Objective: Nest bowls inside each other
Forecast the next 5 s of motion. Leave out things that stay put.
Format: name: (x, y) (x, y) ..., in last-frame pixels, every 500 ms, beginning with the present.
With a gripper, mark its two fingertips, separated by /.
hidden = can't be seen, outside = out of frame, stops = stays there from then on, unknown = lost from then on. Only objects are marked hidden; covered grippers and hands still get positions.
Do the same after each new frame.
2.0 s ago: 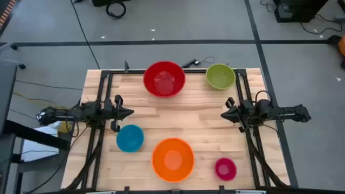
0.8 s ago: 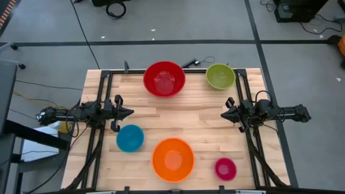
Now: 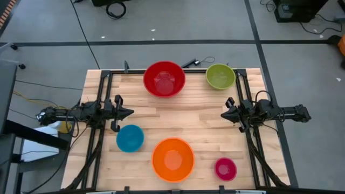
orange bowl: (173, 160) (173, 160) (173, 160) (173, 160) (173, 160) (173, 160) (173, 160) (173, 160) (173, 160) (172, 154) (168, 147)
robot's left gripper: (134, 112)/(134, 112) (133, 111)/(133, 111) (131, 110)/(131, 110) (134, 99)/(134, 99) (137, 99)/(137, 99) (138, 100)/(139, 101) (137, 98)/(139, 100) stops
robot's right gripper: (222, 116)/(221, 115) (222, 115)/(221, 115) (222, 115)/(221, 115) (242, 78)/(242, 78) (224, 87)/(225, 87) (207, 88)/(207, 88) (180, 114)/(181, 113) (176, 139)/(178, 131) (176, 141)/(180, 136) (177, 136)/(178, 135) (177, 132)/(177, 132)

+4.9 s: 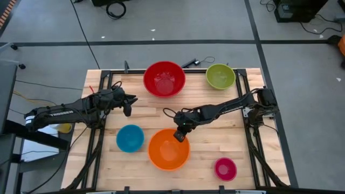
orange bowl: (169, 149) (161, 139) (165, 100) (167, 79) (166, 81) (165, 80) (165, 80) (164, 81) (162, 81) (159, 81) (158, 81)
green bowl: (220, 77) (220, 77) (220, 77) (220, 77) (220, 77) (220, 77) (220, 77) (215, 77) (206, 79) (198, 81) (194, 81)
robot's left gripper: (136, 96)/(138, 99) (136, 97)/(138, 100) (135, 95)/(137, 97) (133, 91)/(135, 92) stops
robot's right gripper: (177, 133)/(177, 133) (169, 121)/(169, 121) (176, 67)/(177, 67) (176, 70)/(178, 69) (202, 60)/(208, 57) (226, 63)/(232, 62) (226, 66)/(231, 64) (221, 66)/(225, 64) (219, 68)/(220, 67) (203, 73)/(203, 73) (204, 71)/(205, 71)

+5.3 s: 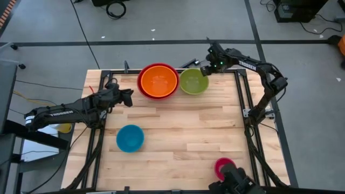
red bowl: (158, 81) (158, 81) (160, 81) (166, 80) (168, 80) (171, 80) stops
orange bowl: (158, 81) (158, 81) (160, 81) (166, 80) (169, 80) (173, 80) stops
green bowl: (194, 81) (194, 80) (192, 72) (179, 72) (177, 75) (175, 79) stops
blue bowl: (130, 138) (130, 138) (130, 138) (130, 138) (130, 138) (130, 138) (130, 138) (130, 138) (137, 134) (150, 126) (162, 119)
robot's left gripper: (131, 89)/(133, 91) (130, 90)/(133, 91) (136, 88)/(139, 89) (150, 89)/(152, 90) (152, 93)/(154, 94) (138, 108)/(139, 111) (138, 109)/(139, 112) (132, 119)/(132, 122) (129, 126)/(129, 129) (140, 127)/(140, 127) (154, 109)/(154, 110)
robot's right gripper: (205, 74)/(210, 73) (202, 83)/(205, 82) (203, 67)/(204, 67) (185, 69)/(185, 69) (183, 75)/(185, 75) (185, 69)/(189, 68) (213, 119)/(217, 116) (212, 135)/(216, 130) (205, 136)/(208, 132) (196, 128)/(200, 124) (180, 111)/(184, 107)

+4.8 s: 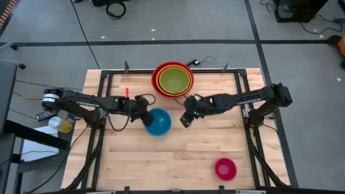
blue bowl: (157, 122) (169, 115) (175, 107) (176, 84) stops
small pink bowl: (225, 169) (225, 169) (225, 169) (225, 169) (225, 169) (225, 169) (225, 169) (225, 169) (226, 166) (196, 124) (181, 82)
robot's left gripper: (150, 114)/(150, 114) (160, 106)/(160, 106) (167, 102)/(167, 103) (159, 84)/(165, 89) (155, 67)/(160, 71) (156, 69)/(161, 73) (166, 89)/(171, 94) (172, 106)/(176, 111) (173, 105)/(177, 109) (167, 84)/(172, 89) (159, 67)/(164, 71)
robot's right gripper: (183, 117)/(187, 114) (177, 108)/(181, 104) (181, 105)/(182, 104) (183, 73)/(183, 73) (181, 78)/(183, 77) (191, 77)/(195, 74) (217, 133)/(219, 127) (225, 159)/(225, 152) (224, 161)/(225, 158) (197, 118)/(198, 118) (183, 78)/(184, 78)

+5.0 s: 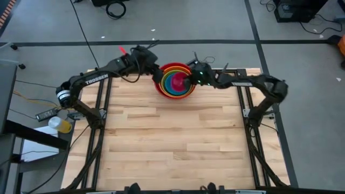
robot's left gripper: (159, 67)/(164, 71) (156, 65)/(160, 70) (158, 75)/(162, 80) (172, 103)/(173, 107) (144, 101)/(144, 101) (141, 116)/(141, 116) (135, 114)/(135, 114) stops
robot's right gripper: (183, 78)/(184, 78) (180, 74)/(184, 73) (185, 86)/(189, 83) (189, 113)/(189, 111) (212, 112)/(212, 112) (217, 111)/(217, 111) (221, 113)/(221, 113) (216, 115)/(216, 115) (220, 115)/(220, 115) (219, 117)/(218, 116) (219, 117)/(218, 116)

